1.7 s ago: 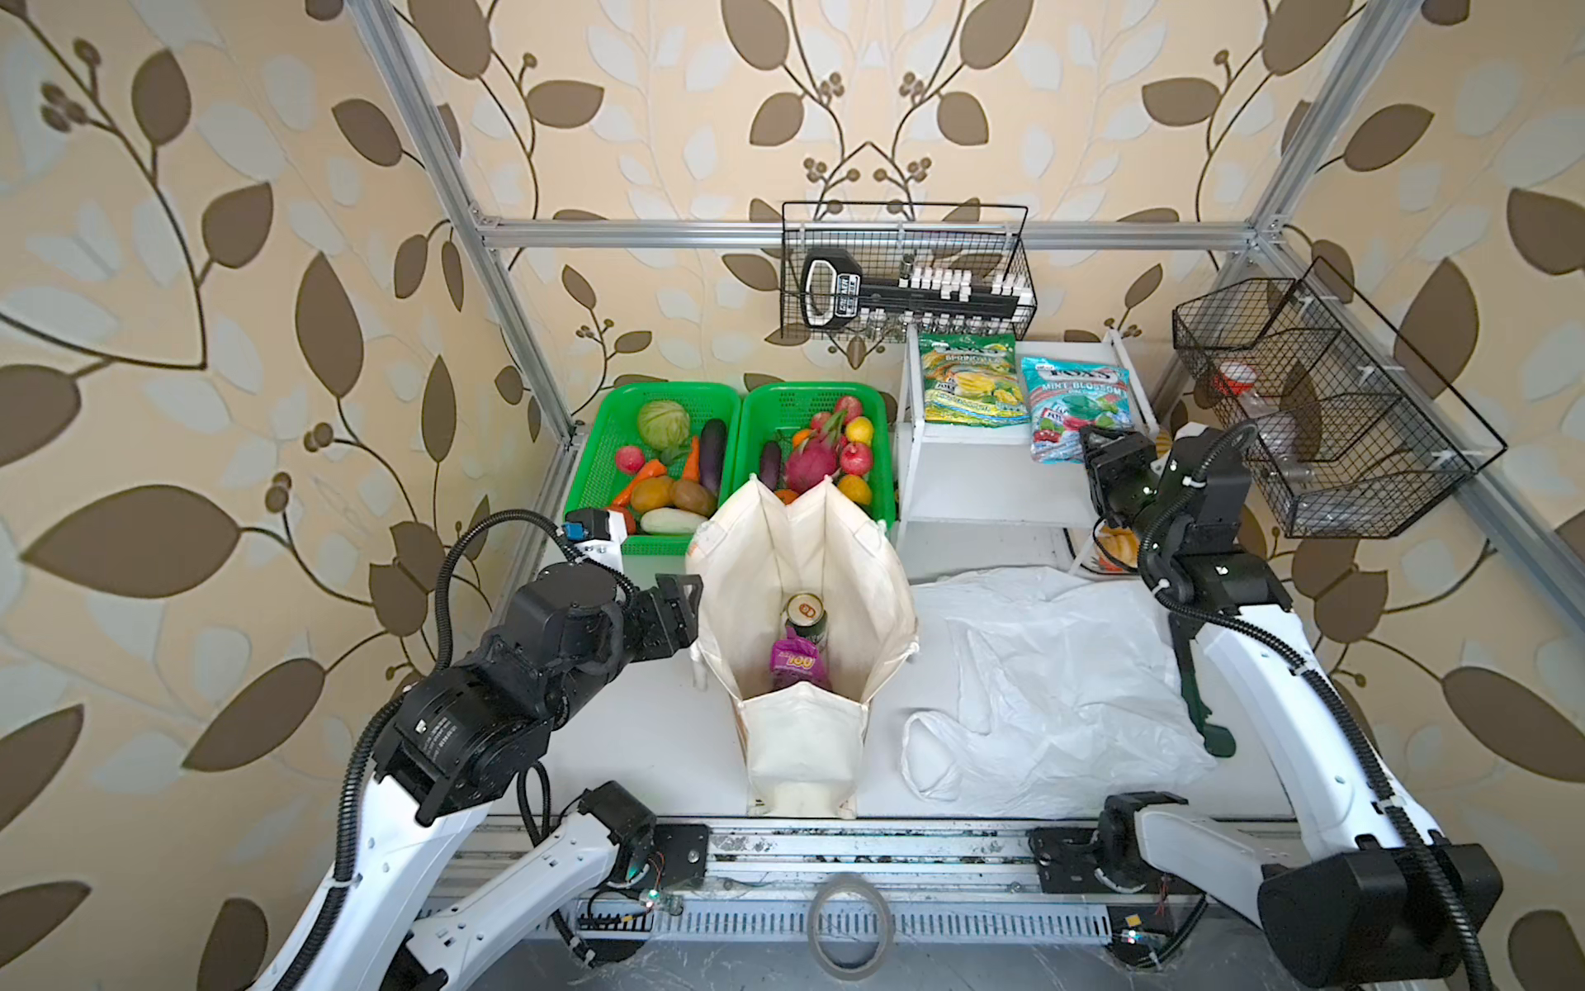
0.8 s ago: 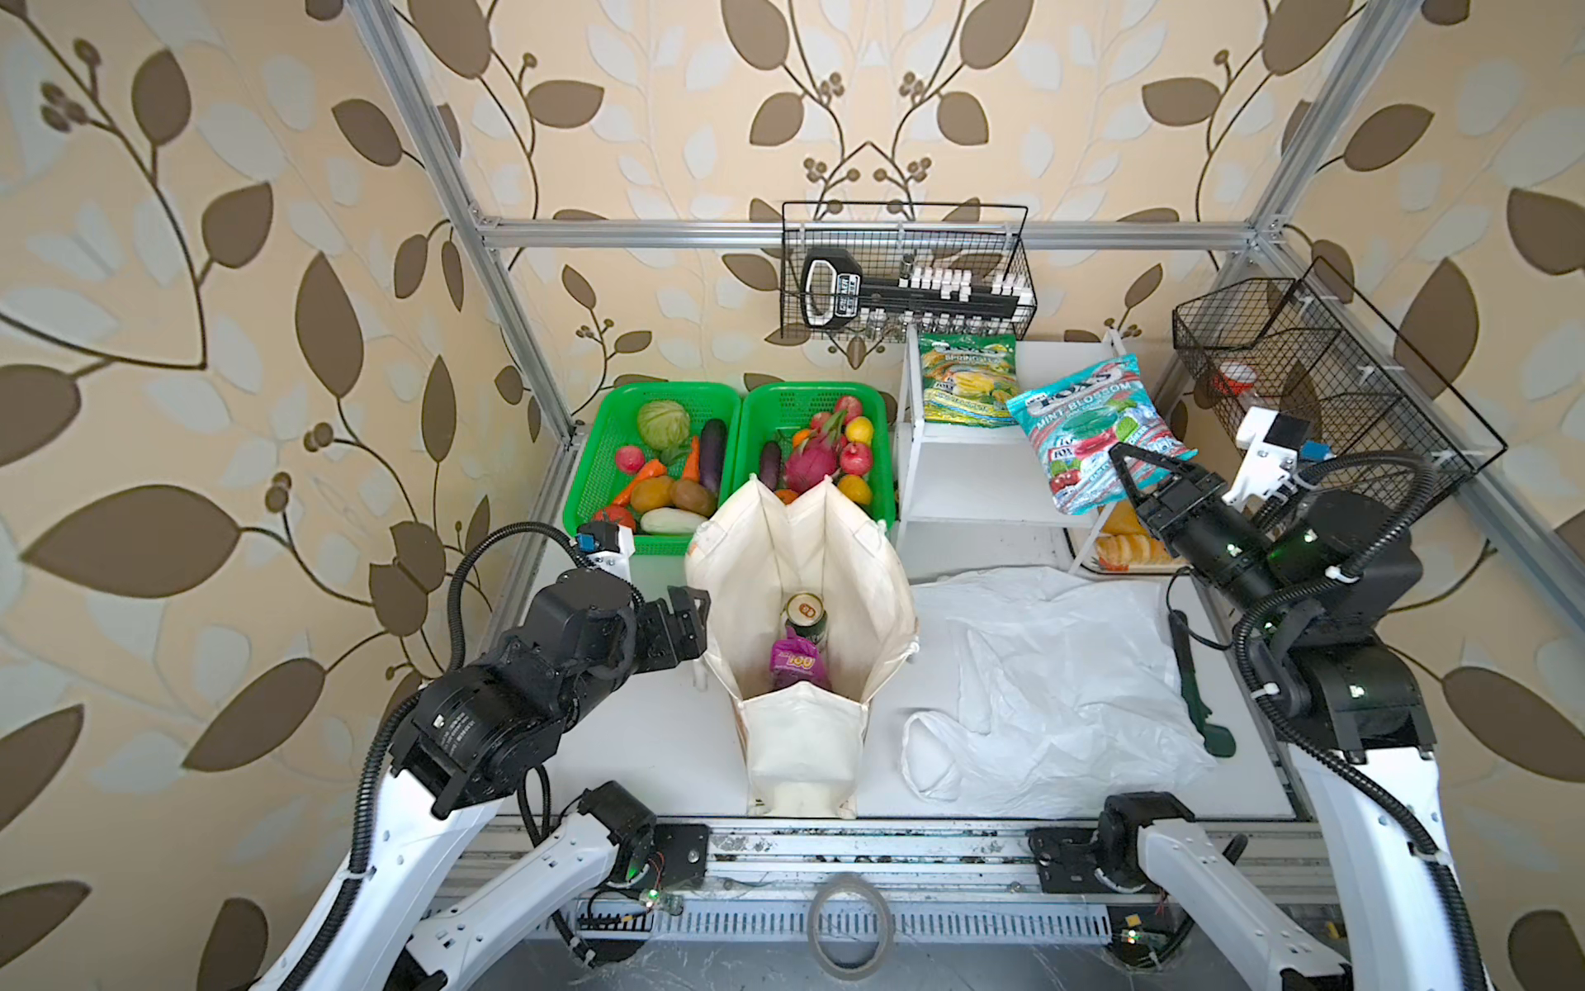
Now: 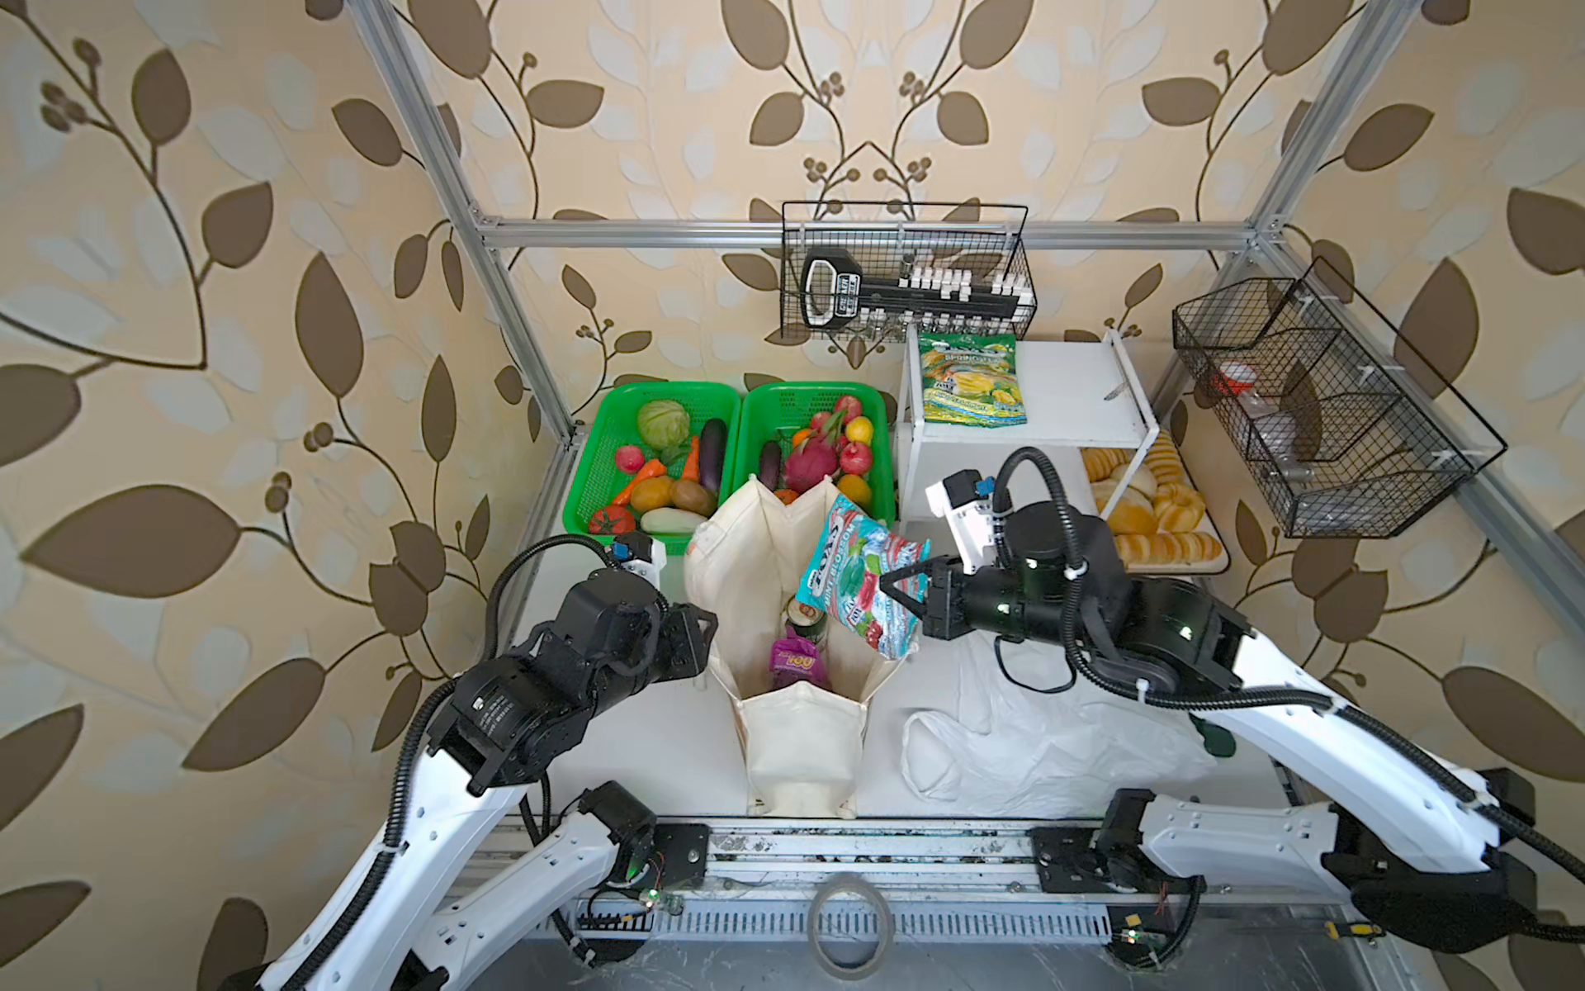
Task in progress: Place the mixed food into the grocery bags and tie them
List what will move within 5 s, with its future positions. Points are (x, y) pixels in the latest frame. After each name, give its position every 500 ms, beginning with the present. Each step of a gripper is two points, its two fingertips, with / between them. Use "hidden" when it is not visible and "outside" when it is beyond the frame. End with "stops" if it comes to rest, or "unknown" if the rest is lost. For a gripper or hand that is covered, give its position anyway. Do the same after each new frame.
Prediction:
teal candy packet: (864, 577) (809, 620) (773, 655) (753, 671) (748, 669) (717, 660) (674, 649) hidden (592, 640) (565, 642) hidden
cream canvas tote bag: (797, 642) (794, 642) (793, 642) (795, 642) (789, 641) (756, 637) (692, 630) (644, 632) (608, 630) (568, 625) (532, 622)
robot's left gripper: (690, 625)/(716, 620) (703, 625)/(709, 624) (704, 625)/(708, 624) (702, 623)/(706, 622) (701, 622)/(705, 622) (637, 610)/(642, 608) (578, 584)/(583, 582) (518, 573)/(523, 571) (493, 550)/(498, 548) (438, 557)/(443, 554) (391, 557)/(395, 553)
robot's right gripper: (884, 581)/(887, 581) (815, 624)/(819, 623) (797, 662)/(815, 659) (875, 583)/(907, 577) (869, 603)/(900, 605) (830, 606)/(831, 606) (753, 603)/(754, 602) (695, 600)/(697, 599) (640, 587)/(642, 587) (607, 575)/(609, 574) (571, 578)/(572, 578)

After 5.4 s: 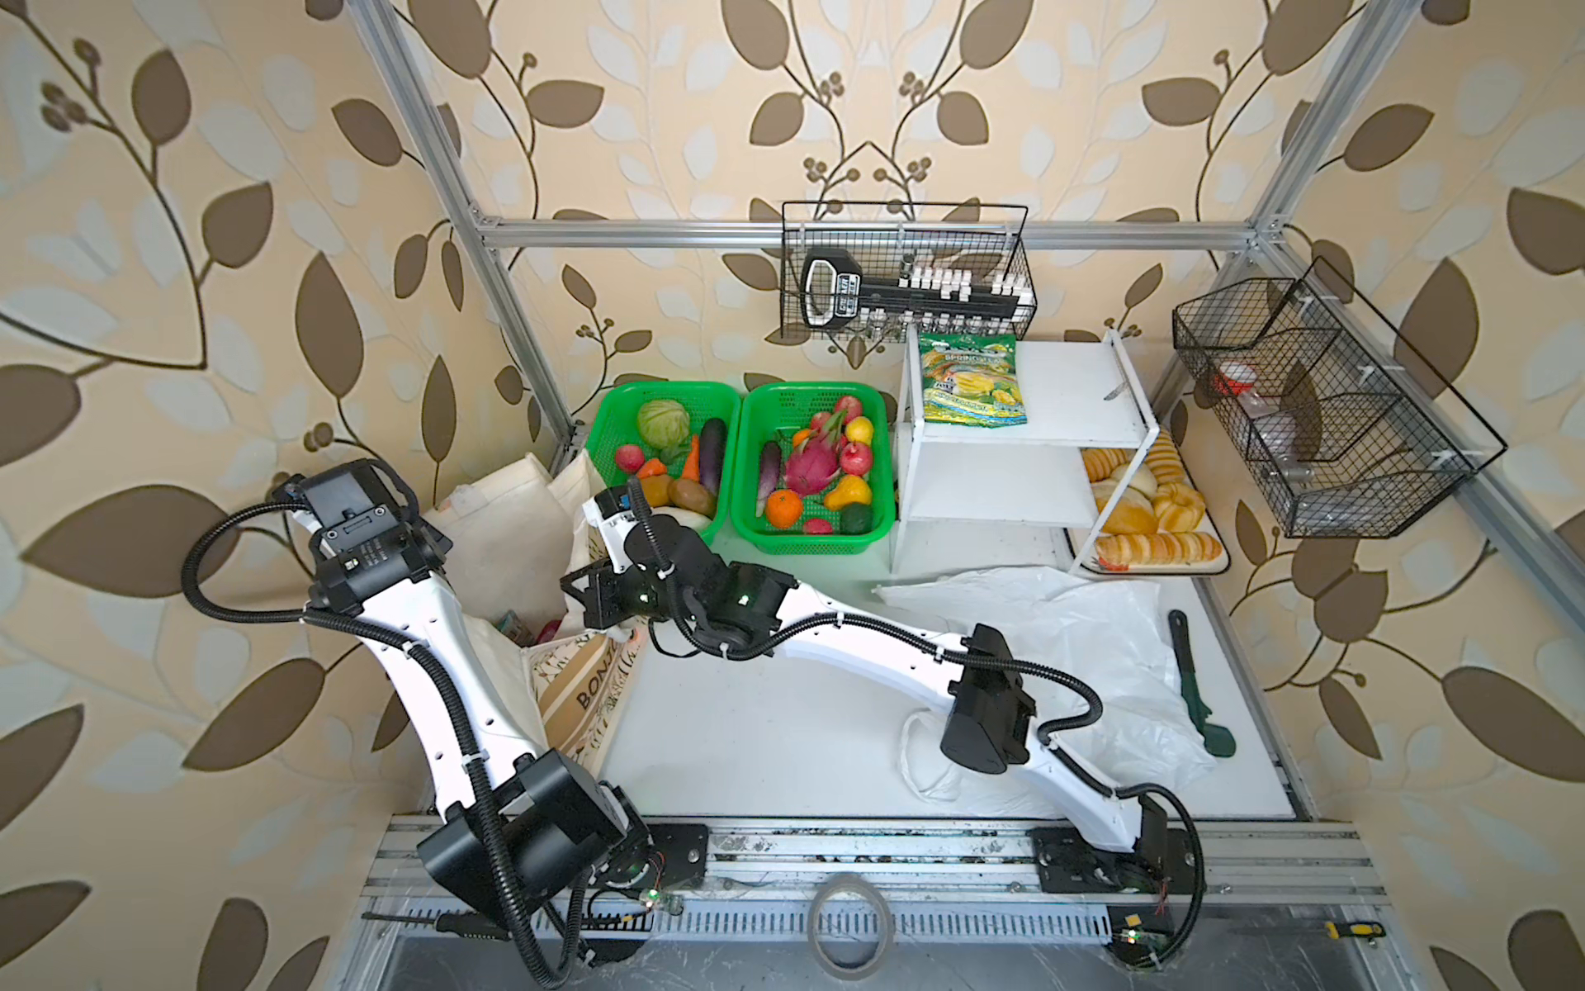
white plastic bag: (1050, 689) (1050, 689) (1050, 689) (1050, 689) (1050, 689) (1050, 689) (1045, 690) (1023, 685) (991, 670) (971, 657) (973, 647)
robot's left gripper: (380, 563)/(384, 559) (372, 561)/(377, 557) (359, 564)/(379, 544) (351, 542)/(402, 492) (574, 429)/(609, 396) (818, 585)/(862, 584) (819, 623)/(869, 624) (821, 630)/(869, 629) (842, 637)/(885, 636) (857, 655)/(897, 647) (862, 658)/(881, 654)
robot's right gripper: (566, 576)/(567, 576) (560, 575)/(561, 574) (558, 581)/(574, 575) (595, 539)/(632, 525) (859, 539)/(894, 537) (983, 658)/(1013, 667) (978, 684)/(1011, 689) (983, 687)/(985, 687) (979, 656)/(981, 656) (969, 638)/(971, 638) (991, 628)/(992, 629)

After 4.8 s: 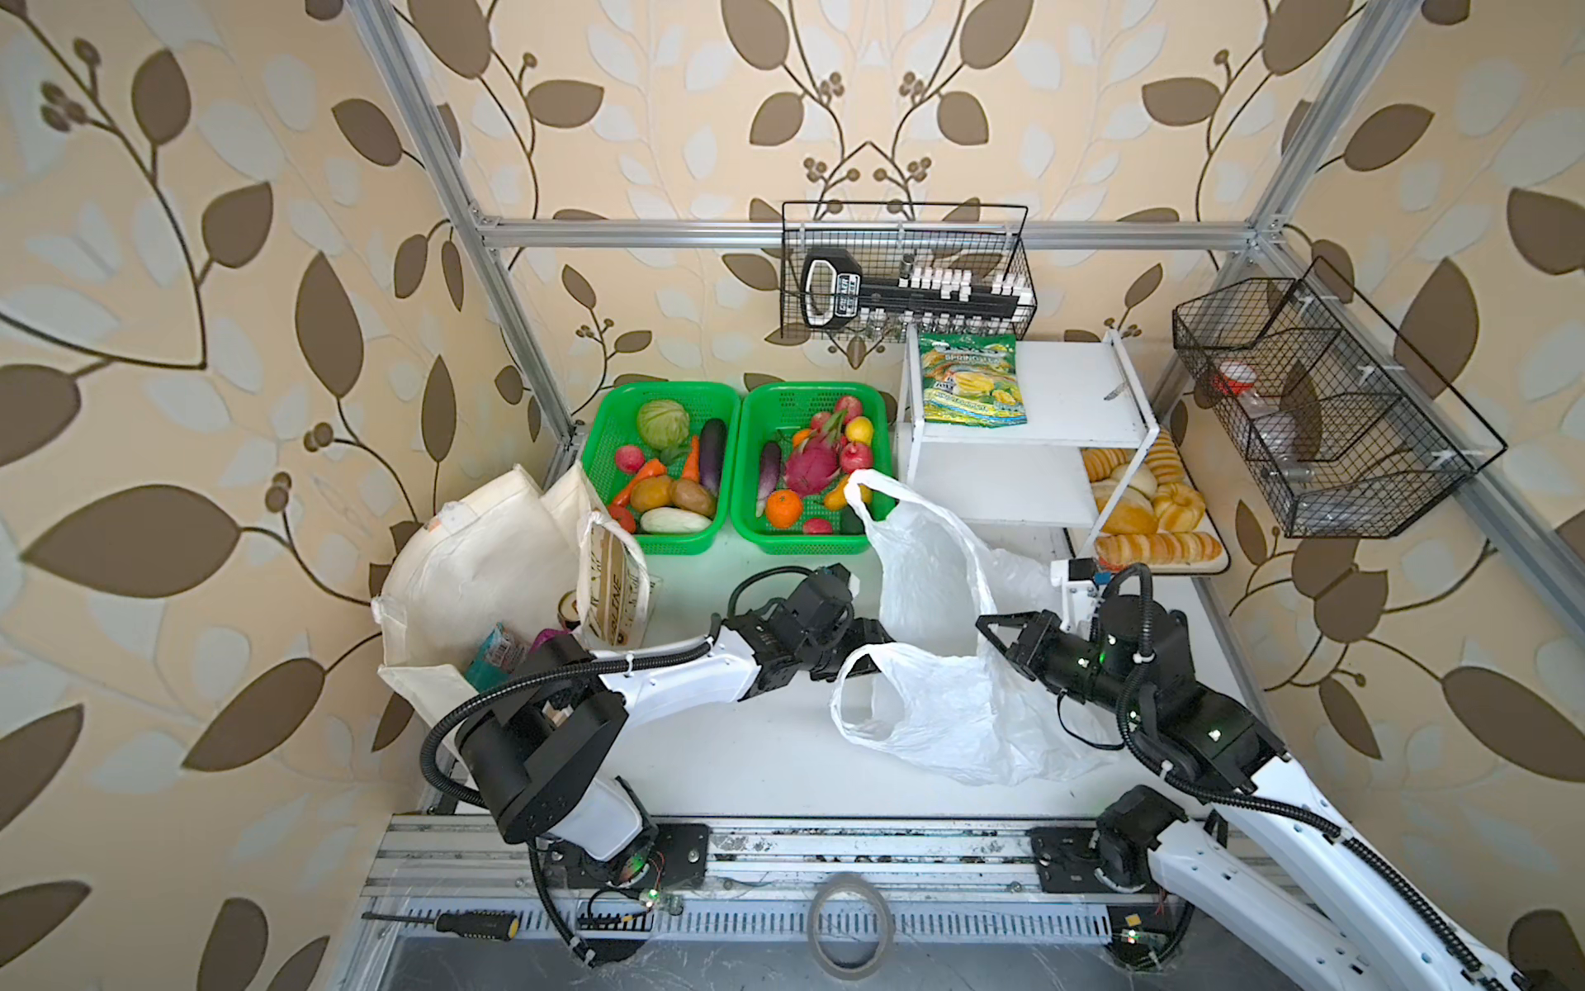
green basket of fruit: (815, 466) (815, 466) (815, 466) (815, 466) (811, 486) (809, 500) stops
pink dragon fruit: (815, 458) (815, 458) (815, 458) (815, 458) (813, 481) (809, 499) (805, 505) (805, 507) (793, 499) (791, 523) (831, 563)
yellow pear: (847, 493) (847, 493) (847, 493) (847, 493) (845, 511) (844, 527) stops
robot's left gripper: (869, 656)/(898, 650) (858, 654)/(881, 650) (816, 596)/(856, 592) (763, 518)/(808, 507) (782, 533)/(820, 531) (765, 528)/(812, 529) (779, 484)/(831, 501) (789, 496)/(836, 514) (780, 480)/(824, 493) (749, 558)/(797, 560) (800, 605)/(836, 620)
robot's right gripper: (979, 622)/(980, 623) (1020, 622)/(1021, 623) (1017, 614)/(1018, 615) (1015, 610)/(1016, 610) (1018, 609)/(1019, 610) (1012, 615)/(1014, 615) (1012, 613)/(1013, 614) (1010, 612)/(1010, 613) (1010, 605)/(1010, 606) (1007, 598)/(1008, 598) (997, 599)/(997, 600)

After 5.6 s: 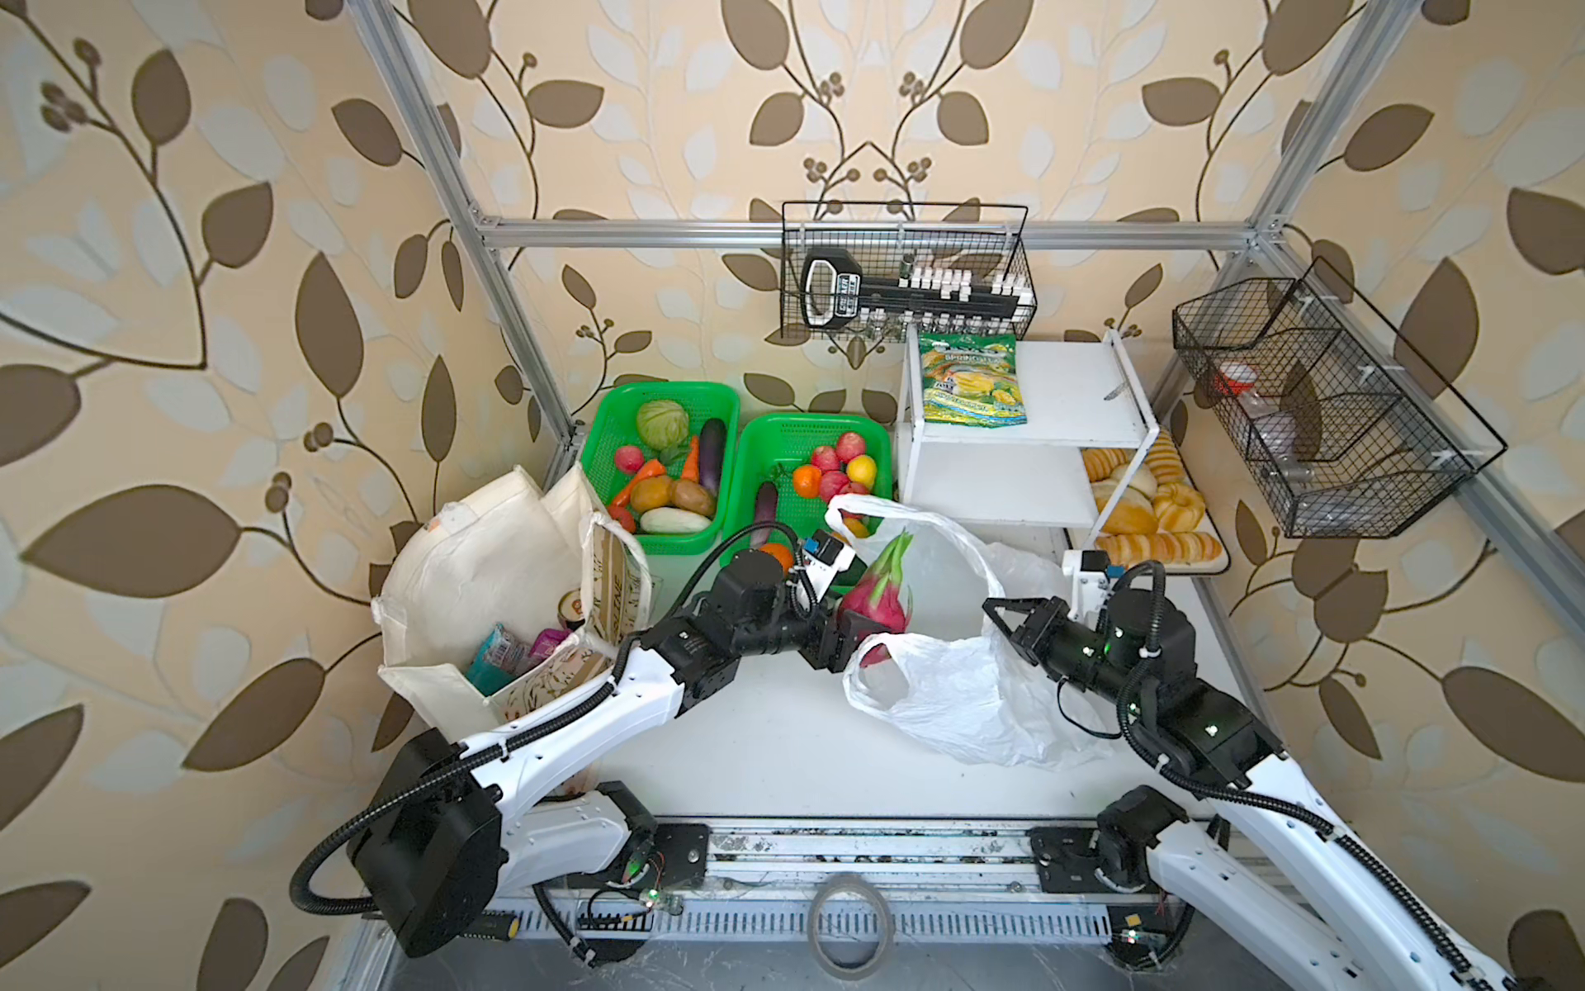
pink dragon fruit: (877, 607) (890, 614) (904, 621) (916, 628) (947, 635) stops
robot's left gripper: (854, 603)/(886, 630) (884, 613)/(914, 634) (880, 645)/(914, 665) (902, 635)/(944, 649) (901, 637)/(957, 645) (885, 599)/(942, 615) (809, 575)/(869, 585) (782, 538)/(841, 538) (822, 523)/(873, 537) (833, 530)/(874, 546) (834, 542)/(866, 557)
robot's right gripper: (986, 604)/(987, 604) (980, 602)/(980, 603) (981, 593)/(981, 594) (985, 591)/(985, 592) (994, 595)/(994, 596) (1015, 612)/(1016, 613) (1022, 620)/(1022, 622) (1040, 613)/(1041, 614) stops

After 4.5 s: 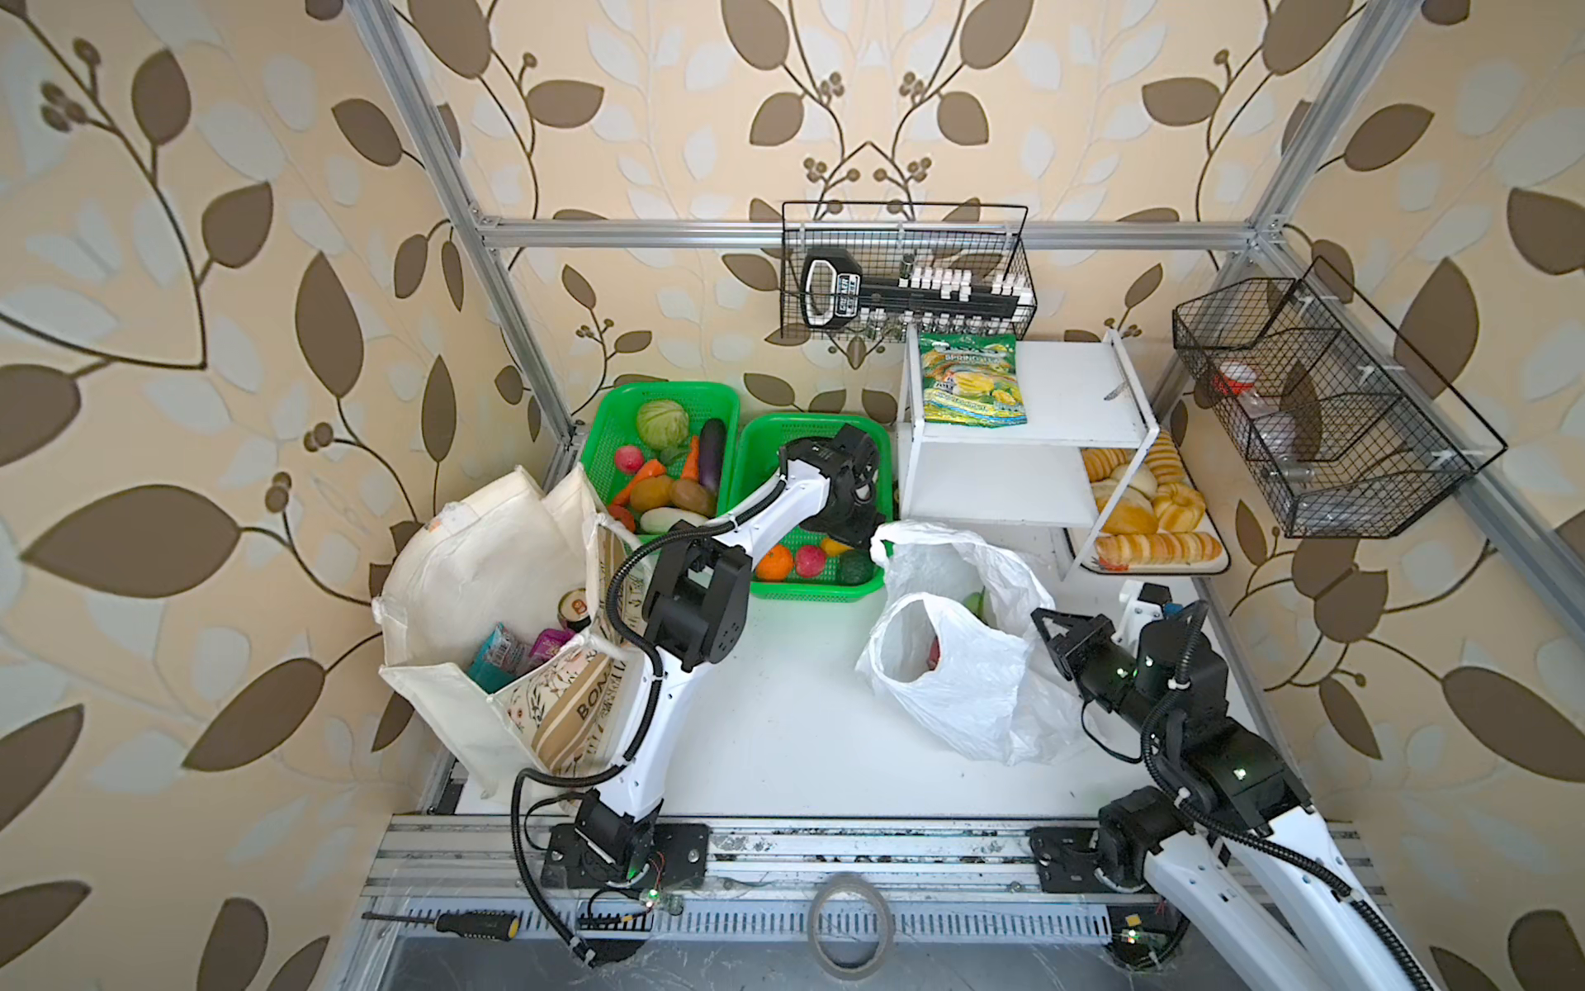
yellow pear: (844, 538) (835, 531) (830, 528) hidden (844, 609) hidden hidden (946, 691) (946, 675) stops
robot's left gripper: (833, 530)/(874, 546) (834, 542)/(866, 557) (820, 494)/(856, 510) (794, 539)/(834, 547) (864, 636)/(894, 643) (933, 631)/(965, 639) (920, 623)/(972, 637) (893, 618)/(943, 647) (828, 606)/(882, 643) (746, 529)/(805, 534) (789, 525)/(843, 527)
robot's right gripper: (1036, 613)/(1036, 614) (1037, 613)/(1038, 614) (1037, 613)/(1037, 614) (1036, 611)/(1037, 612) (1034, 611)/(1034, 612) (1032, 611)/(1032, 612) (1043, 611)/(1043, 612) (1064, 617)/(1065, 618) stops

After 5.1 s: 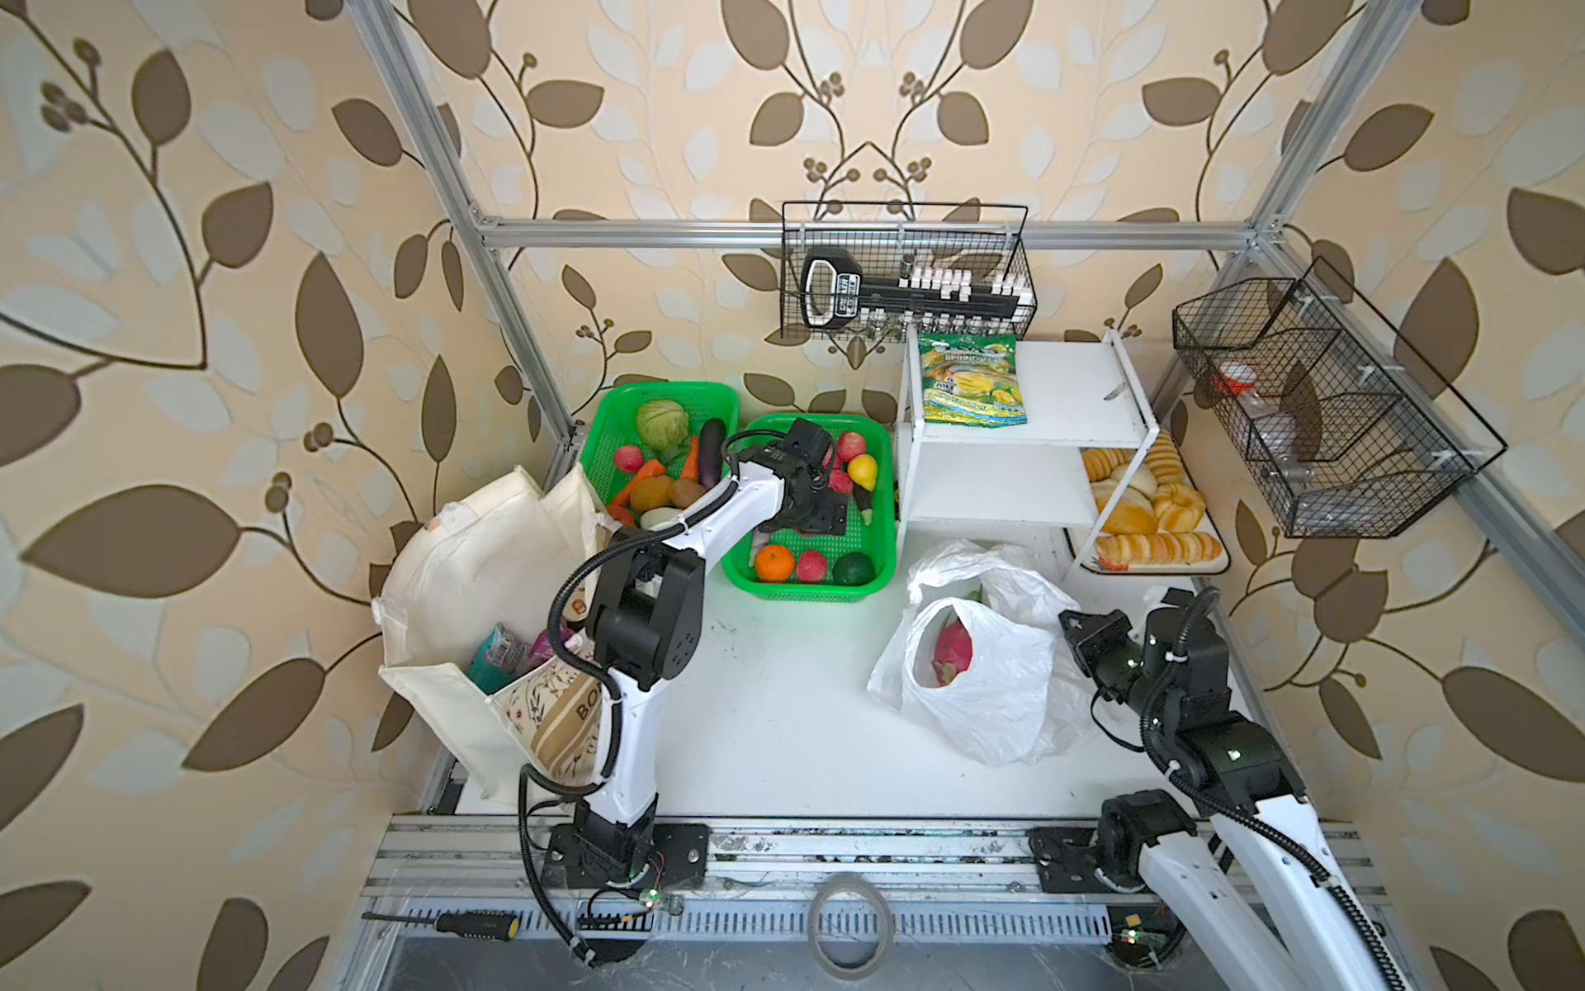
red apple: hidden hidden hidden (811, 537) (847, 589) (885, 642) (915, 633) (958, 614) (1000, 595) stops
robot's left gripper: (786, 522)/(838, 524) (787, 509)/(833, 510) (799, 519)/(830, 521) (794, 497)/(828, 494) (822, 588)/(854, 585) (871, 630)/(903, 632) (910, 612)/(940, 610) (971, 597)/(1010, 595) (965, 598)/(1021, 605) (910, 600)/(963, 626) (821, 551)/(880, 566)

